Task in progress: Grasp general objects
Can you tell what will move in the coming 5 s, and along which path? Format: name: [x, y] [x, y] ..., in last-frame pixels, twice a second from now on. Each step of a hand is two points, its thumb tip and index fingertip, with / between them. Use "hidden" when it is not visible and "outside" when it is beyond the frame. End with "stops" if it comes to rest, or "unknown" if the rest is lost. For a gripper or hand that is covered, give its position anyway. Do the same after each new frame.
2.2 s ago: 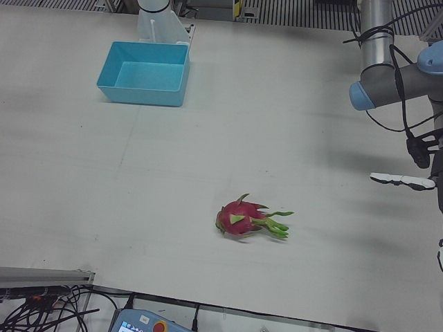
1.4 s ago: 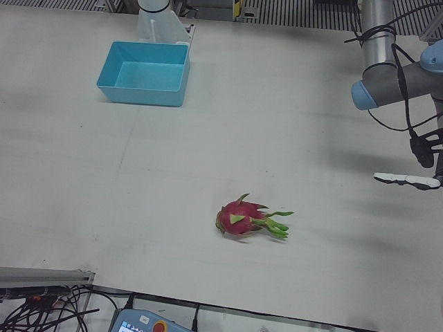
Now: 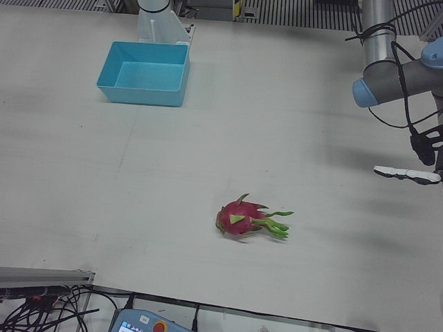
white five-fingered robot hand: [375, 169]/[442, 261] [363, 159]/[419, 248] [335, 152]/[369, 236] [277, 151]/[274, 224] [247, 157]/[225, 224] [248, 170]/[229, 239] [246, 175]/[227, 243] [244, 177]/[225, 244] [242, 179]/[223, 246] [244, 185]/[226, 249] [247, 192]/[231, 252]

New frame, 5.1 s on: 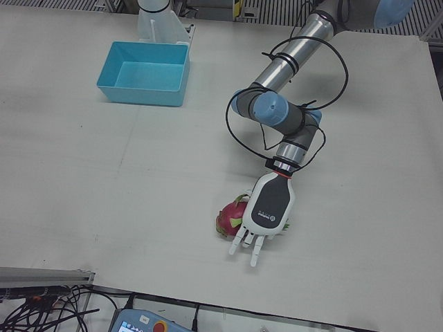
pink dragon fruit: [246, 219] [247, 217] [244, 213] [234, 207] [233, 182] [241, 137] [242, 107] [238, 87] [234, 66] [210, 51] [191, 42]
white five-fingered robot hand: [247, 193]/[231, 252] [242, 194]/[237, 244] [234, 192]/[238, 235] [219, 186]/[229, 228] [218, 160]/[225, 203] [233, 112]/[227, 157] [238, 81]/[225, 126] [236, 62]/[220, 105] [234, 43]/[215, 84] [214, 30]/[191, 65] [196, 23]/[172, 54]

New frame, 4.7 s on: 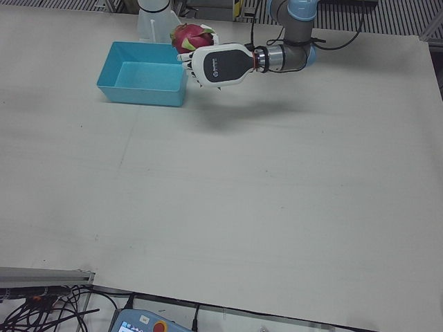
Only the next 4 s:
pink dragon fruit: [198, 46] [186, 40] [169, 35] [148, 30] [128, 26] [126, 28] [125, 30] [133, 51] [140, 70]
white five-fingered robot hand: [203, 26]/[179, 58] [191, 21]/[167, 51] [174, 17]/[151, 45] [154, 13]/[131, 40] [134, 8]/[111, 35] [133, 10]/[108, 37] [138, 9]/[104, 34] [131, 13]/[102, 34] [124, 17]/[101, 34]

